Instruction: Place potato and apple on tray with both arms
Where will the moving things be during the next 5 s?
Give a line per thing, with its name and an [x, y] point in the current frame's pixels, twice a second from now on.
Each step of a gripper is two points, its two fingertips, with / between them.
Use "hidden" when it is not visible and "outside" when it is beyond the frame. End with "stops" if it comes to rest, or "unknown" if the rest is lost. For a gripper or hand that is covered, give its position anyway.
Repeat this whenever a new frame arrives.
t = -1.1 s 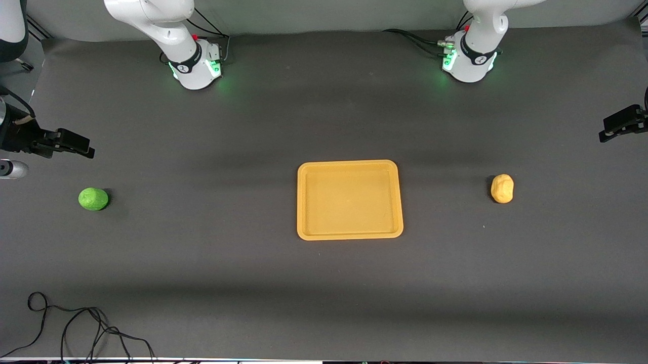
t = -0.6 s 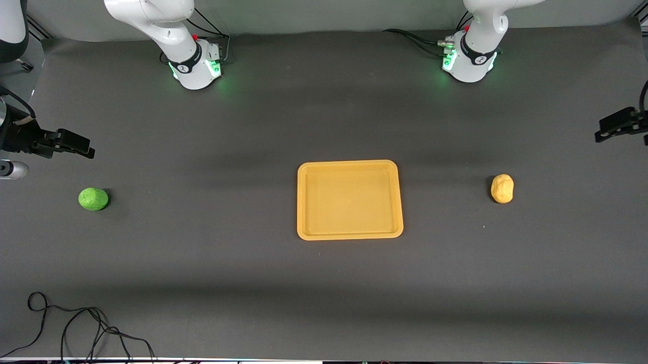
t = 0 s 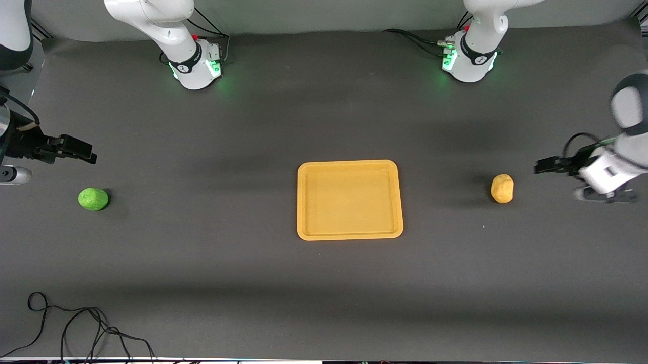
green apple: [93, 199] [93, 199] [93, 199] [93, 199] [93, 199] [86, 198] [70, 197] [54, 195] [97, 199] [243, 187] [337, 183]
yellow potato: [502, 188] [502, 188] [502, 189] [479, 200] [426, 208] [392, 208] [390, 206] stops
robot's left gripper: [536, 171]/[567, 173] [501, 181]/[526, 184] [494, 182]/[514, 185] [483, 194]/[498, 194] [412, 207]/[428, 205] [381, 203]/[396, 202] [372, 199]/[397, 198] [426, 201]/[456, 196] [557, 173]/[600, 164] [589, 151]/[636, 148] [580, 144]/[626, 144]
robot's right gripper: [56, 161]/[94, 161] [20, 173]/[57, 172] outside/[12, 163] [33, 187]/[61, 184] [66, 199]/[90, 197] [77, 201]/[100, 198] [81, 209]/[97, 207] [37, 203]/[59, 198] [87, 206]/[111, 202] [243, 185]/[266, 188] [326, 180]/[347, 186]

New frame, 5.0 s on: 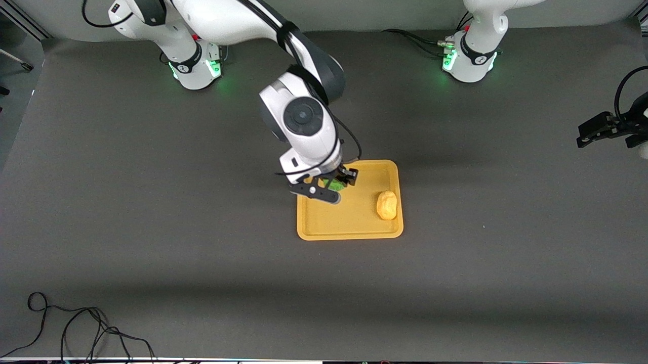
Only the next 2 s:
green apple: [336, 181] [345, 202] stops
robot's right gripper: [324, 178]/[344, 183] [336, 198]/[354, 203] [330, 201]/[356, 209] [278, 174]/[311, 184] [155, 172]/[191, 179]

